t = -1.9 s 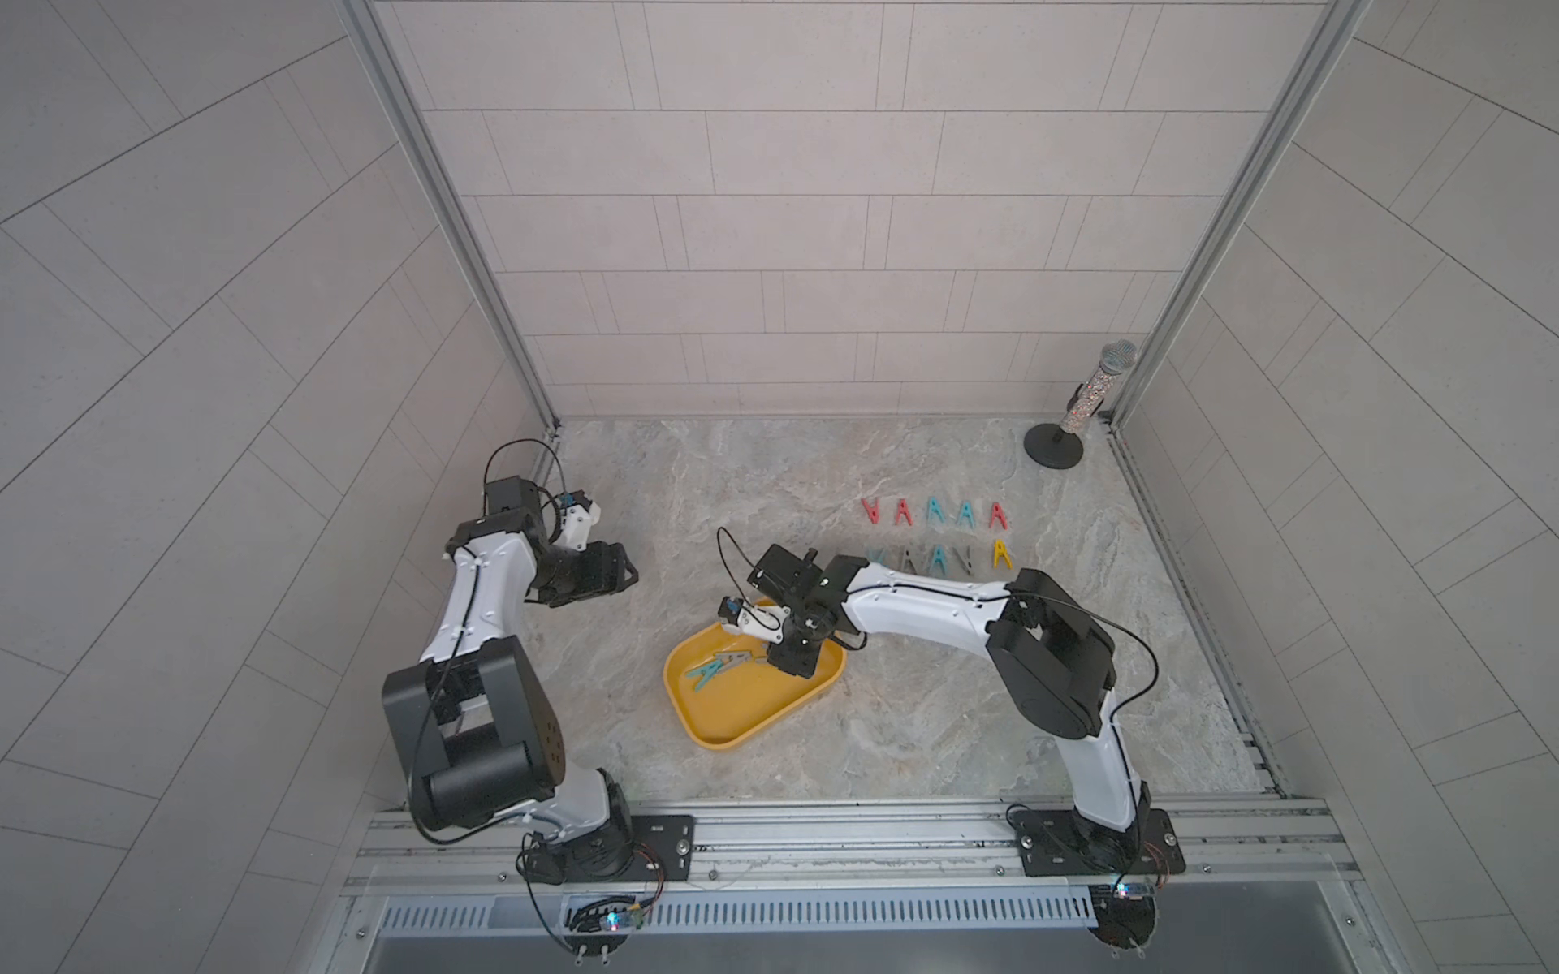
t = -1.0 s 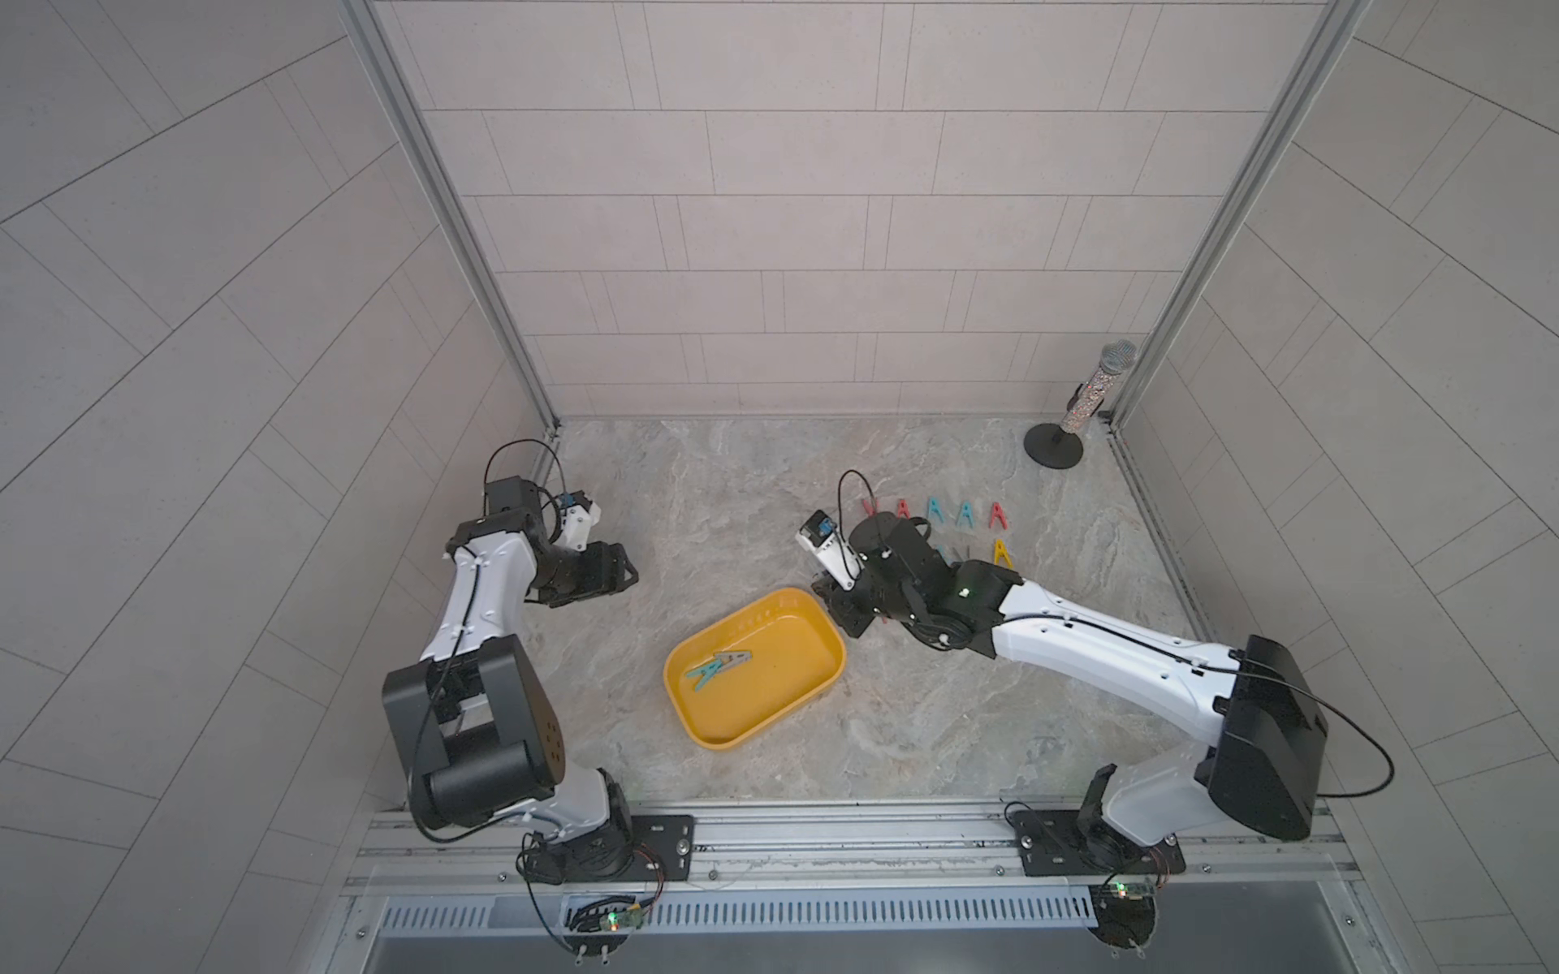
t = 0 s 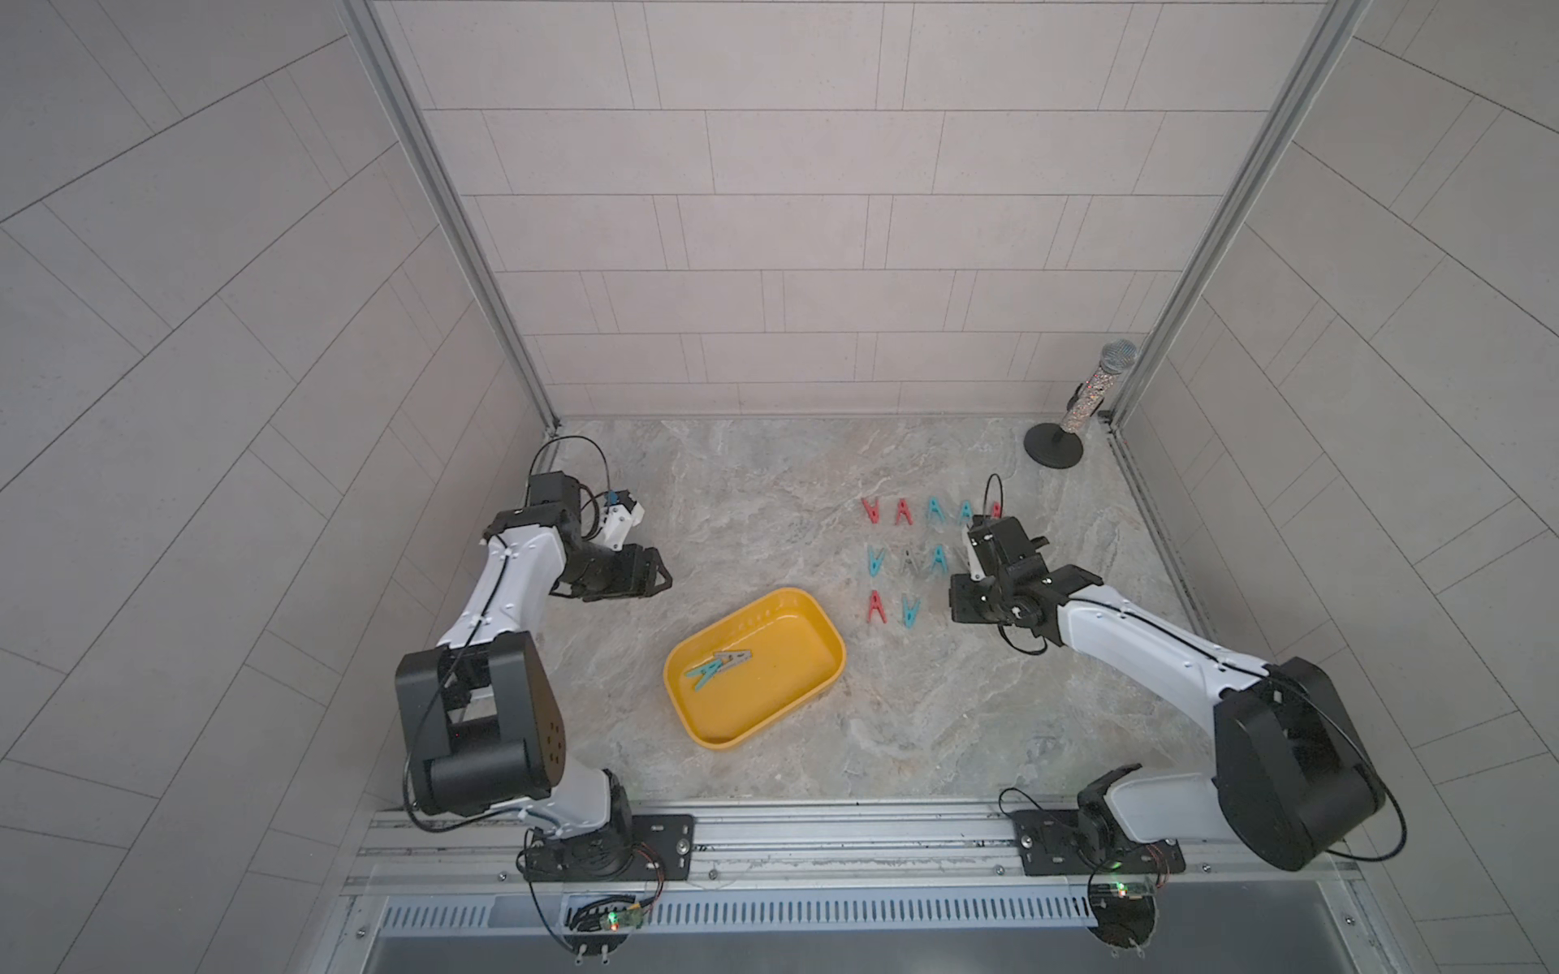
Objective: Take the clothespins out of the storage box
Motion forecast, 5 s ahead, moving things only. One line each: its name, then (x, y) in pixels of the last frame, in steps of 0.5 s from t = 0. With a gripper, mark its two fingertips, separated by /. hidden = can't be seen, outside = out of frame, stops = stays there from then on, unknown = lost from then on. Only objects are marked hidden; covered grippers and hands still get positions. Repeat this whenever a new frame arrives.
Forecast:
left gripper: (672, 584)/(667, 572) (672, 584)/(667, 572) (672, 584)/(667, 572) (672, 584)/(667, 572) (662, 584)/(658, 572) (633, 582)/(628, 570) stops
right gripper: (952, 601)/(955, 594) (936, 610)/(941, 604) (931, 611)/(938, 606) (929, 611)/(940, 606) (904, 604)/(916, 595) (826, 604)/(836, 590) (755, 650)/(763, 636) (738, 667)/(743, 650) (733, 667)/(738, 650) stops

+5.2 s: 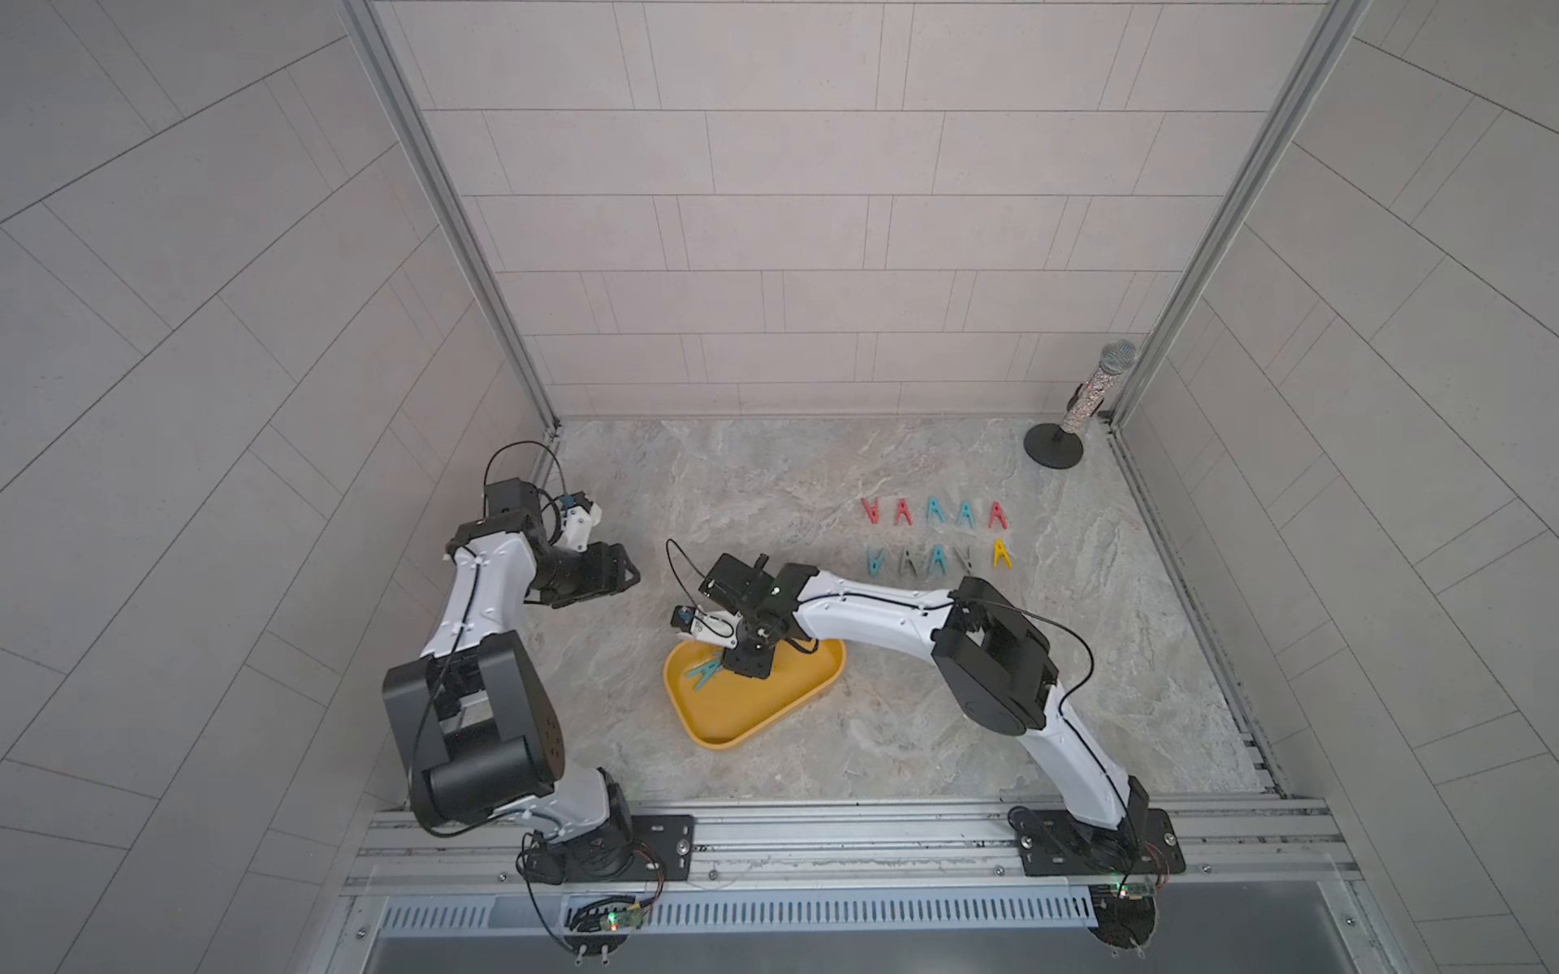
grey clothespin: (733, 657) (735, 664) (744, 669) (748, 663) (764, 633) hidden hidden hidden hidden hidden hidden
left gripper: (641, 580)/(636, 567) (641, 580)/(636, 567) (641, 580)/(636, 567) (641, 580)/(636, 567) (644, 580)/(639, 567) (666, 586)/(663, 573) (691, 594)/(689, 582) stops
right gripper: (721, 662)/(726, 653) (737, 669)/(739, 659) (751, 674)/(754, 664) (755, 668)/(758, 658) (770, 639)/(774, 630) (809, 618)/(814, 610) (863, 607)/(868, 600) (926, 597)/(931, 589) (981, 612)/(984, 605) stops

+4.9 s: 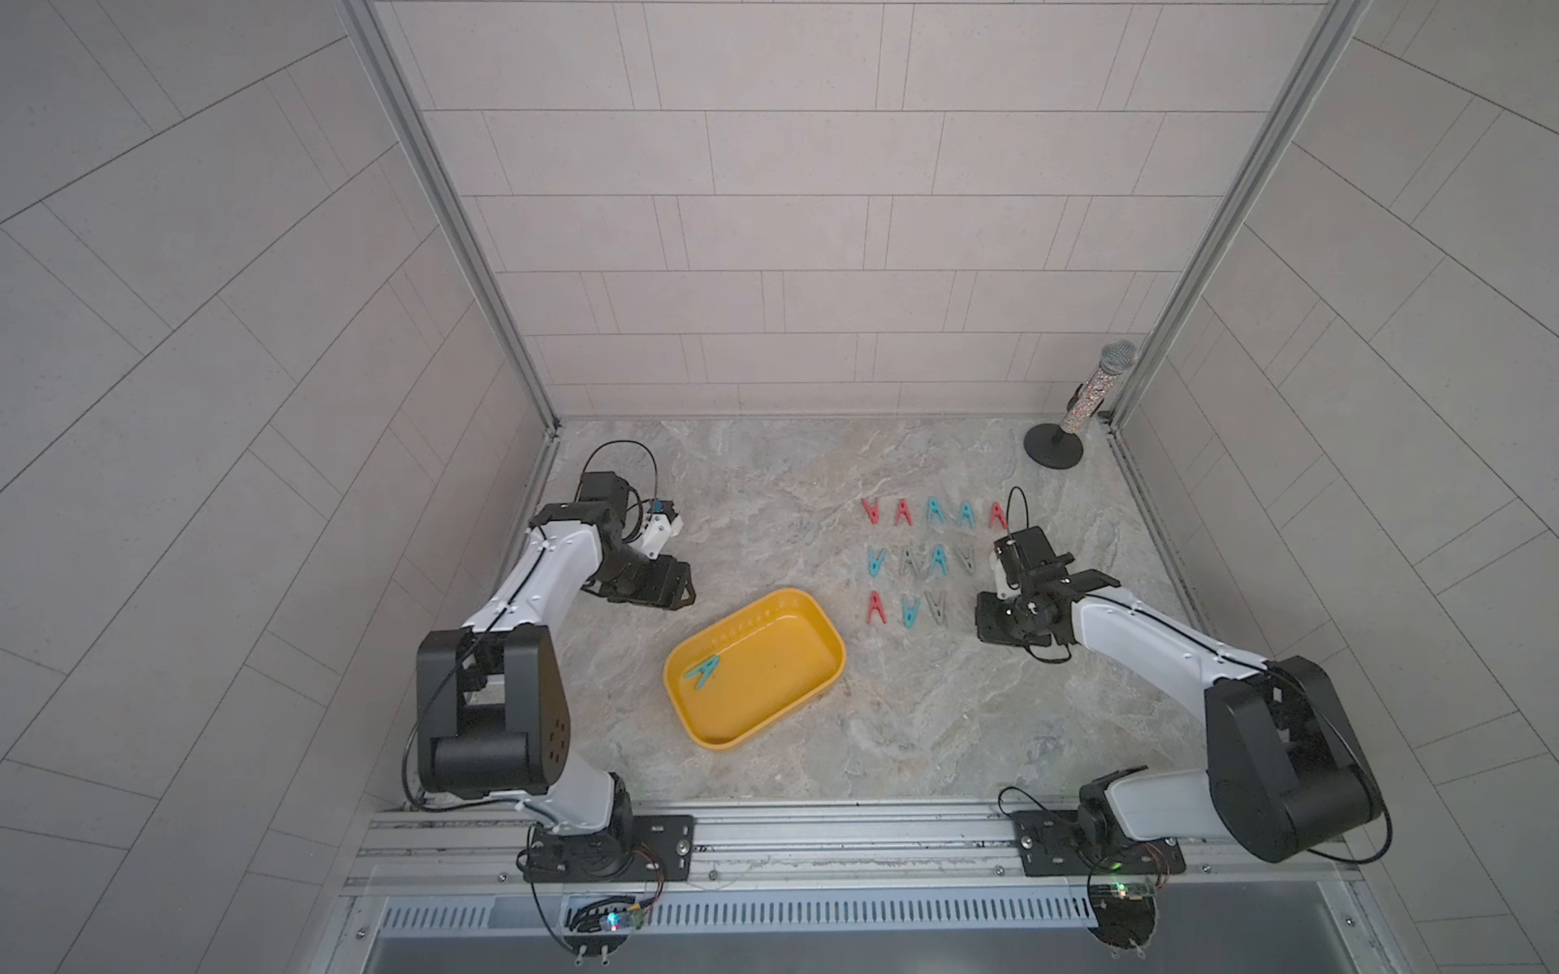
left gripper: (694, 601)/(692, 589) (692, 601)/(692, 589) (692, 601)/(692, 589) (692, 601)/(692, 589) (692, 601)/(692, 589) (692, 601)/(692, 589) (692, 601)/(692, 589) (685, 597)/(685, 584) (648, 589)/(643, 577) stops
right gripper: (977, 623)/(979, 616) (969, 618)/(971, 611) (963, 616)/(968, 609) (960, 614)/(965, 607) (958, 614)/(967, 606) (960, 612)/(970, 602) (960, 609)/(970, 597) (950, 577)/(960, 562) (845, 604)/(857, 589) (756, 672)/(764, 658) (719, 690)/(725, 674)

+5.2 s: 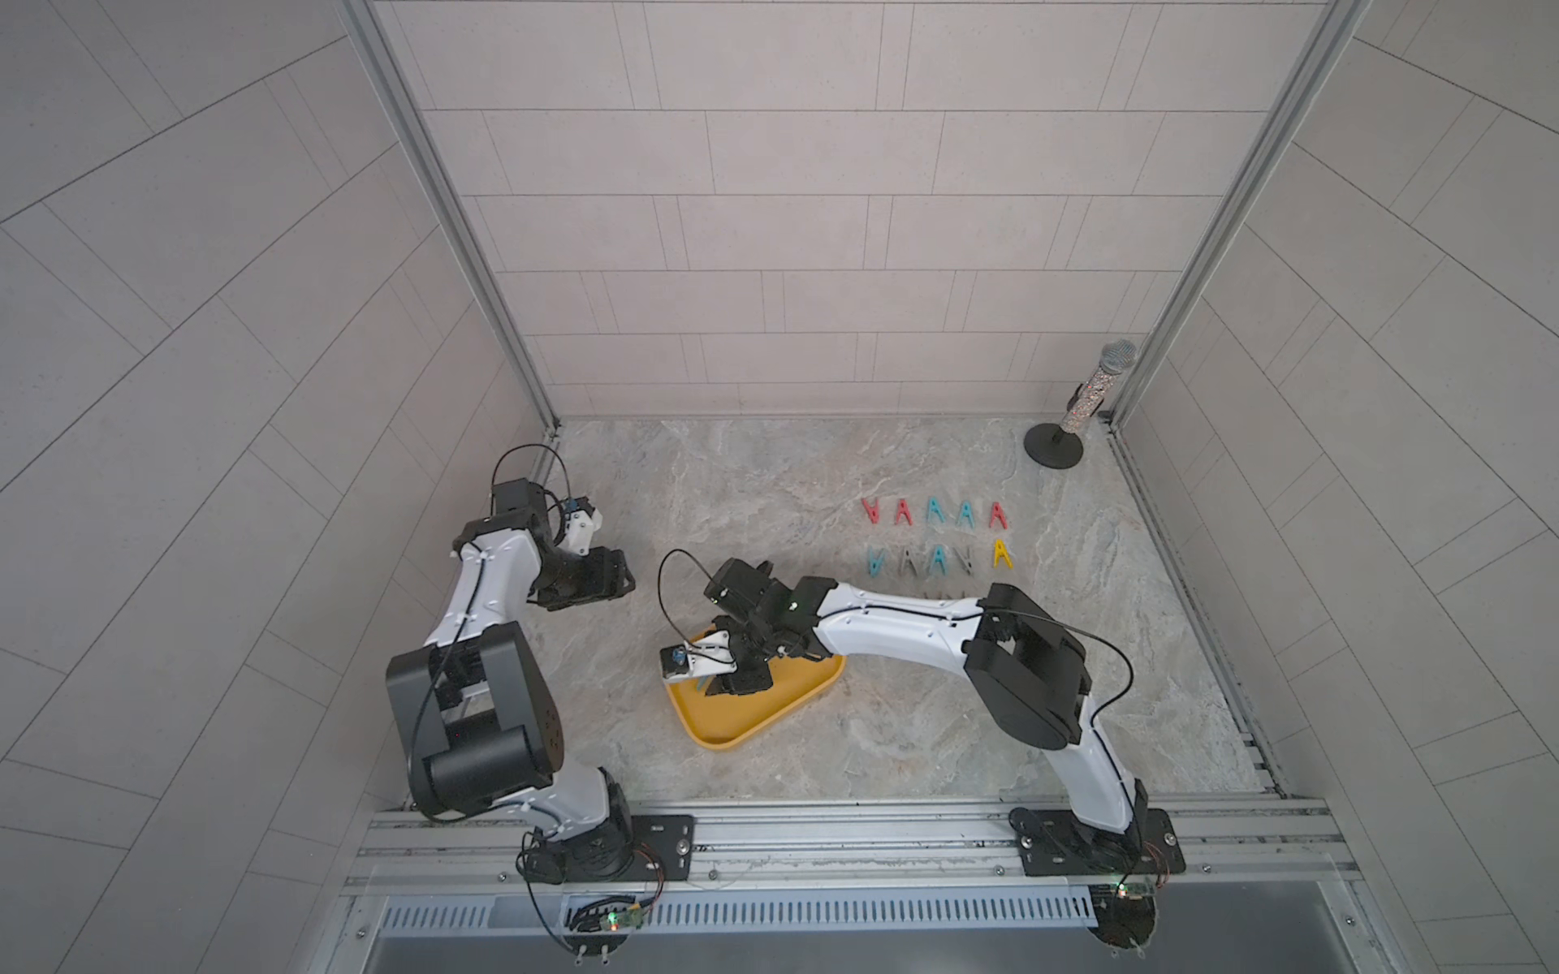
left gripper: (636, 587)/(631, 575) (636, 587)/(631, 575) (636, 587)/(631, 575) (636, 587)/(631, 575) (636, 587)/(631, 575) (637, 587)/(632, 575) (649, 585)/(644, 573) (683, 590)/(679, 577) (701, 597)/(699, 585) stops
right gripper: (704, 696)/(709, 679) (694, 698)/(699, 683) (691, 692)/(696, 681) (697, 684)/(702, 677) (712, 685)/(717, 678) (727, 686)/(732, 678) (739, 672)/(744, 665) (750, 624)/(755, 617) (807, 592)/(812, 585) (883, 583)/(888, 576) (962, 602)/(968, 599)

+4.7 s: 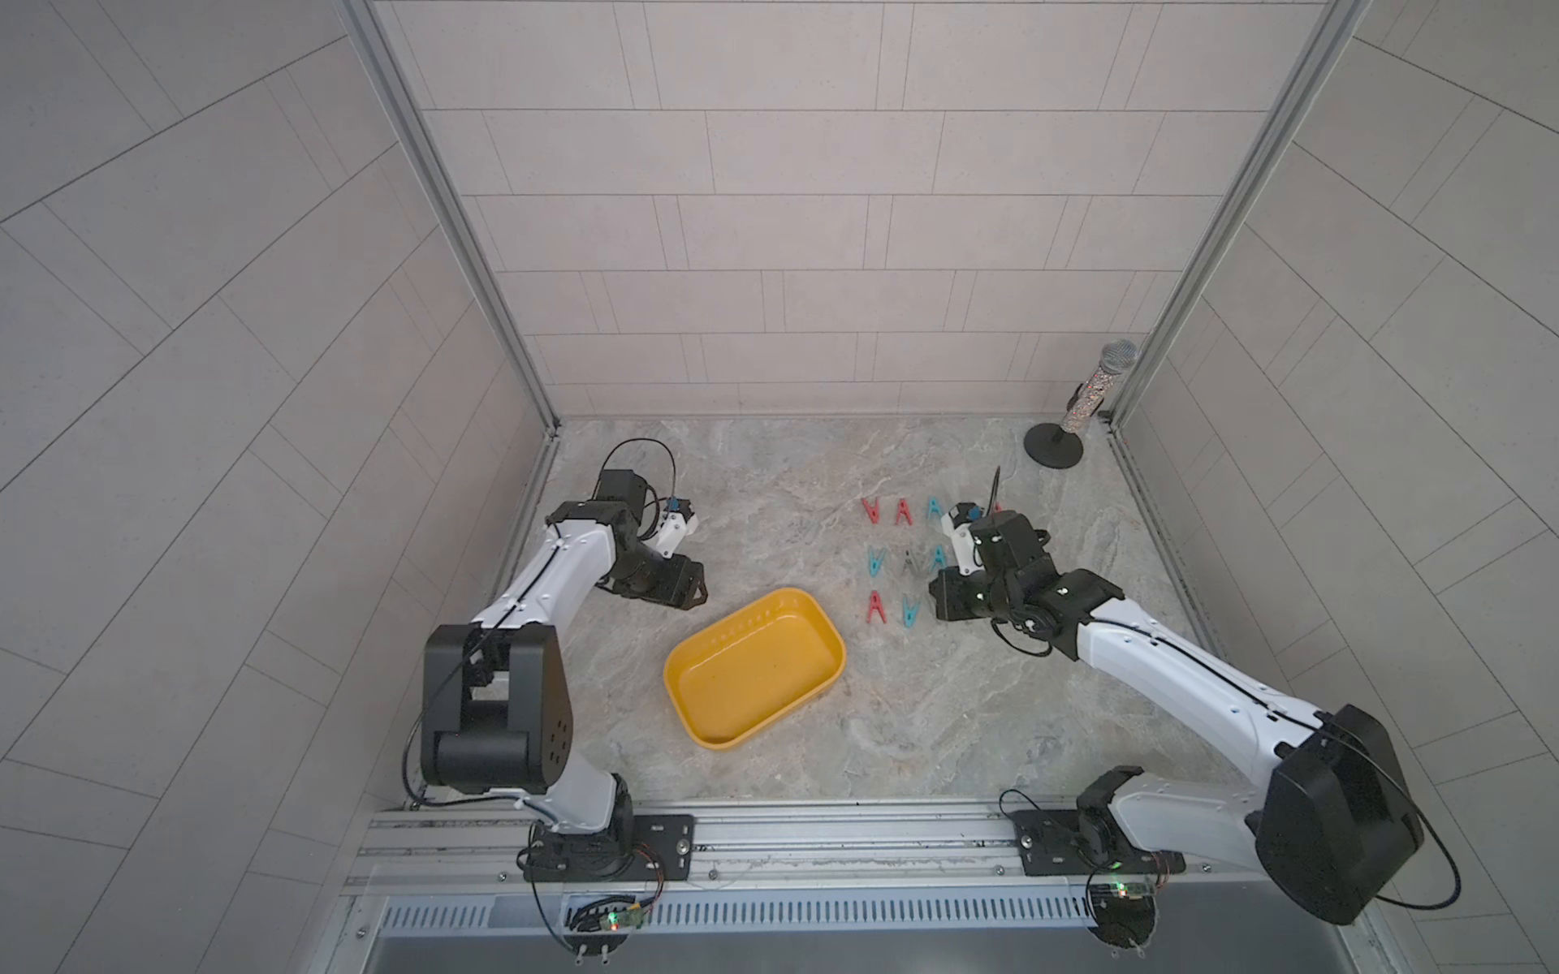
left gripper: (704, 601)/(704, 589) (702, 601)/(702, 589) (702, 601)/(702, 589) (702, 601)/(702, 589) (702, 601)/(702, 589) (702, 601)/(702, 589) (702, 601)/(702, 589) (681, 588)/(677, 577) (659, 573)/(650, 563) (680, 561)/(668, 560) (678, 553)/(665, 551)
right gripper: (928, 589)/(933, 582) (991, 614)/(999, 614) (1004, 621)/(1011, 621) (995, 608)/(1002, 608) (992, 597)/(999, 597) (989, 599)/(1001, 599) (991, 590)/(1004, 592) (987, 565)/(999, 566) (982, 540)/(994, 538) (993, 556)/(1005, 554) (1003, 560)/(1015, 557)

